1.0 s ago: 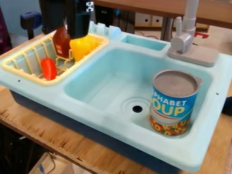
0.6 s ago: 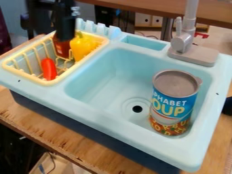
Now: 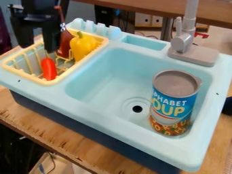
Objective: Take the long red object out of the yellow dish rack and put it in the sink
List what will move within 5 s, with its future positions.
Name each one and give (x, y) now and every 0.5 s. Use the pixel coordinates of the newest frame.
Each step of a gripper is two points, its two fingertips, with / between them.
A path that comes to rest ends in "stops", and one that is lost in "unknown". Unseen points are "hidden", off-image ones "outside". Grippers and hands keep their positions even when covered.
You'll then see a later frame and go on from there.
long red plastic toy: (49, 70) (49, 70) (49, 70) (52, 70) (54, 68) (52, 62) (49, 44) (79, 33) (116, 56) (110, 82) (120, 97)
black robot gripper: (26, 46)/(51, 52) (30, 53)/(57, 58) (35, 65)/(62, 68) (40, 74)/(67, 75) (41, 75)/(66, 76) (41, 69)/(62, 71) (37, 47)/(58, 50) (67, 31)/(86, 36) (105, 56)/(123, 61) (101, 81)/(118, 84) (112, 94)/(128, 99)

